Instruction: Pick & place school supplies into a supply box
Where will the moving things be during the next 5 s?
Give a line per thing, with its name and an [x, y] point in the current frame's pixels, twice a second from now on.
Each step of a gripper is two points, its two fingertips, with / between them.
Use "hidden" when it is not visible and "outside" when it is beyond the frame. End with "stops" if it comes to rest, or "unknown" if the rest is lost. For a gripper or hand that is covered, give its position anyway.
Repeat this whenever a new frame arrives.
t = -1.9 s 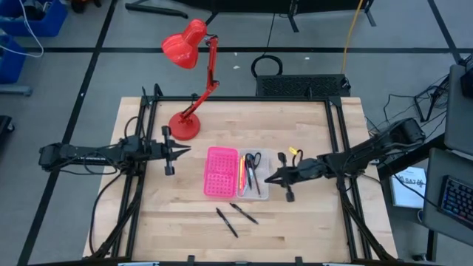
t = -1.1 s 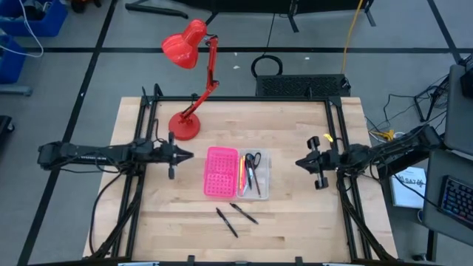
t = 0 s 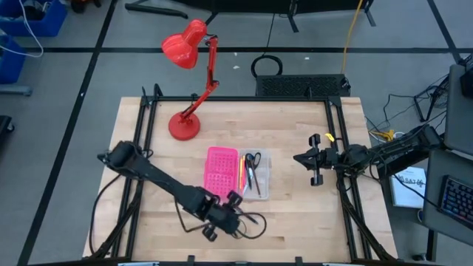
black pen: [227, 222] hidden hidden hidden hidden hidden hidden hidden [211, 231] hidden hidden
robot's left gripper: [236, 217]/[234, 220] [237, 231]/[228, 238] [232, 227]/[225, 233] [224, 232]/[223, 233] [222, 220]/[222, 221] [229, 216]/[228, 217] [212, 224]/[211, 224] [213, 214]/[207, 220] [212, 219]/[205, 224] [209, 222]/[208, 223] [218, 228]/[218, 228]

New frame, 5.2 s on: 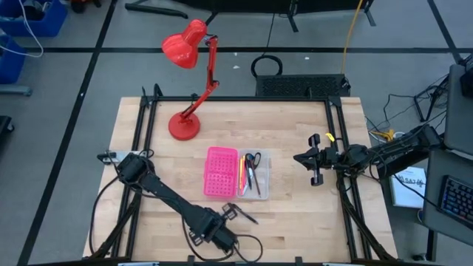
black pen: [244, 214] [244, 214] [244, 214] [244, 214] [244, 214] [243, 214] [243, 214] [250, 214] [248, 191] [249, 177] [251, 171]
robot's left gripper: [218, 224]/[218, 224] [200, 212]/[200, 212] [187, 187]/[187, 187] [184, 182]/[184, 183] [184, 176]/[184, 178] stops
robot's right gripper: [294, 156]/[294, 156] [293, 157]/[293, 157] [279, 157]/[279, 157] [252, 205]/[252, 203] [244, 232]/[250, 223] [249, 226]/[252, 219] [253, 218]/[254, 213] [257, 219]/[257, 218] [251, 203]/[252, 202] [249, 184]/[250, 184] [249, 179]/[251, 179]

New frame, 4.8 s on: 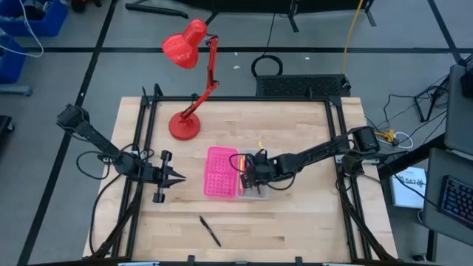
robot's left gripper: [185, 178]/[185, 181] [185, 178]/[185, 181] [185, 178]/[185, 181] [186, 179]/[185, 181] [186, 186]/[186, 188] [187, 186]/[186, 188] [187, 186]/[186, 188] [187, 186]/[186, 188] [188, 187]/[187, 189] [188, 211]/[187, 213] [200, 227]/[199, 229]
robot's right gripper: [250, 180]/[251, 180] [248, 180]/[252, 178] [247, 177]/[251, 174] [222, 211]/[223, 207] [209, 226]/[210, 223] [208, 226]/[209, 223] [210, 232]/[214, 220] [210, 237]/[214, 224] [213, 240]/[215, 227] [212, 243]/[213, 229] [221, 240]/[223, 228]

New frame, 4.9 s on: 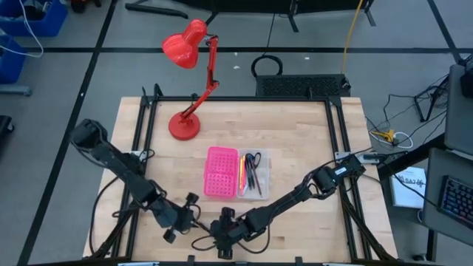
black pen: [212, 233] [220, 228] [225, 223] [233, 218] [242, 196] hidden hidden hidden hidden [245, 174] [245, 174]
robot's left gripper: [199, 225]/[198, 227] [200, 225]/[199, 227] [201, 225]/[200, 226] [205, 230]/[204, 232] [204, 233]/[202, 234] [204, 231]/[202, 233] [204, 230]/[203, 232] [204, 230]/[203, 232] [204, 231]/[203, 233] [212, 221]/[211, 223] [200, 180]/[200, 180]
robot's right gripper: [216, 243]/[218, 230] [231, 231]/[232, 220] [241, 223]/[241, 217] [242, 222]/[242, 221] [249, 199]/[250, 198] [250, 184]/[251, 184] [247, 178]/[248, 178] [245, 177]/[248, 176] [243, 178]/[247, 175] [260, 165]/[260, 165] [276, 165]/[276, 165]

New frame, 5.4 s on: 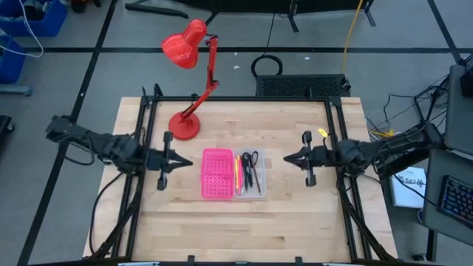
robot's left gripper: [192, 163]/[192, 164] [185, 148]/[185, 148] [179, 152]/[179, 152] [179, 160]/[179, 160] [183, 165]/[183, 165] [182, 172]/[182, 172] [187, 166]/[187, 166] stops
robot's right gripper: [285, 157]/[285, 157] [290, 154]/[290, 154] [301, 150]/[301, 150] [301, 150]/[301, 150] [297, 153]/[297, 153] [297, 158]/[297, 158] [296, 153]/[296, 153] stops

